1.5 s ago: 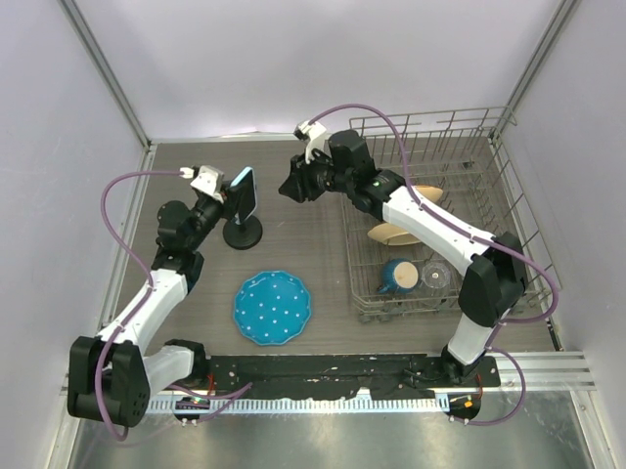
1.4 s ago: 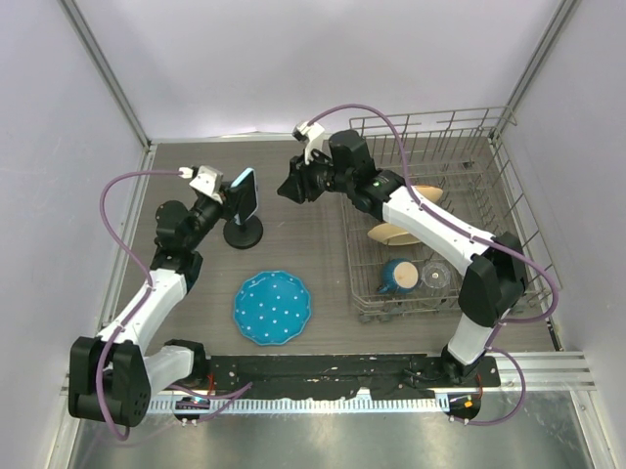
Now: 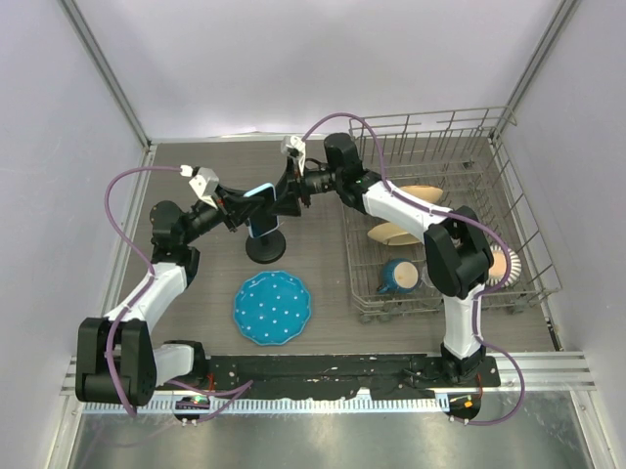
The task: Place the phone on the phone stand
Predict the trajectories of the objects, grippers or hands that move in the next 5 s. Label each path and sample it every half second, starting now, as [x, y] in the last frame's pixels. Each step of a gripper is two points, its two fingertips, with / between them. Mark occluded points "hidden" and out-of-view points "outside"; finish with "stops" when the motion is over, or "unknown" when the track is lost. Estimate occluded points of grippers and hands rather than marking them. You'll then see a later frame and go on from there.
phone in light blue case: [261, 210] [262, 211] [262, 213] [262, 208] [268, 200] [272, 199] [277, 199] [276, 197] [274, 194] [273, 191] [266, 191]
black phone stand: [264, 234] [265, 234] [266, 237] [266, 232] [272, 228] [276, 228] [278, 225] [279, 223] [280, 220] [281, 217] [276, 216]
robot's left gripper: [261, 195]/[263, 198] [262, 195]/[264, 198] [261, 194]/[263, 198] [251, 183]/[267, 197] [230, 186]/[252, 194] [256, 197]/[265, 206] [265, 200]/[268, 203] [255, 202]/[270, 211] [266, 217]/[267, 218] [250, 210]/[267, 214] [190, 203]/[213, 199]
robot's right gripper: [267, 214]/[268, 199] [266, 217]/[267, 203] [267, 216]/[267, 212] [268, 213]/[270, 206] [278, 209]/[279, 202] [281, 207]/[282, 200] [283, 205]/[284, 198] [282, 204]/[284, 197] [284, 203]/[286, 196] [282, 201]/[284, 194] [274, 201]/[276, 194]

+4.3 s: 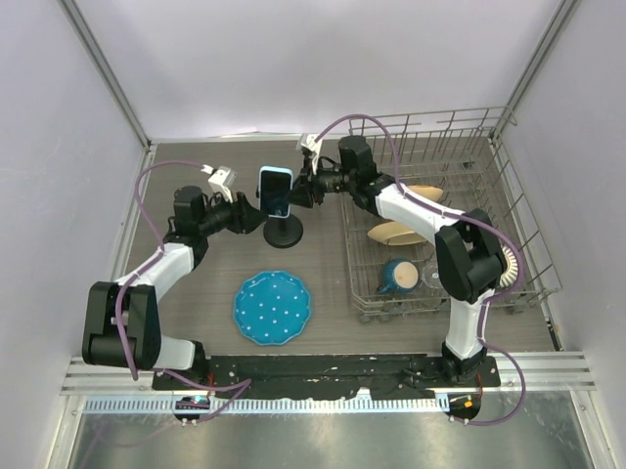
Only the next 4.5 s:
phone in light blue case: [275, 191] [270, 191] [256, 189] [260, 181] [277, 169] [317, 146] [312, 149] stops
black phone stand: [282, 217] [280, 217] [267, 213] [270, 206] [284, 196] [321, 180] stops
robot's left gripper: [256, 211]/[267, 215] [203, 197]/[226, 195] [203, 226]/[225, 223] [213, 235]/[235, 235] [213, 236]/[236, 236] [212, 236]/[235, 236] [211, 236]/[234, 236] stops
robot's right gripper: [283, 201]/[285, 194] [278, 201]/[280, 194] [264, 197]/[266, 189] [271, 188]/[272, 181] [284, 180]/[290, 174] [318, 157]/[328, 157] [310, 161]/[320, 161] [298, 160]/[323, 161] [317, 170]/[347, 170] [413, 171]/[452, 176]

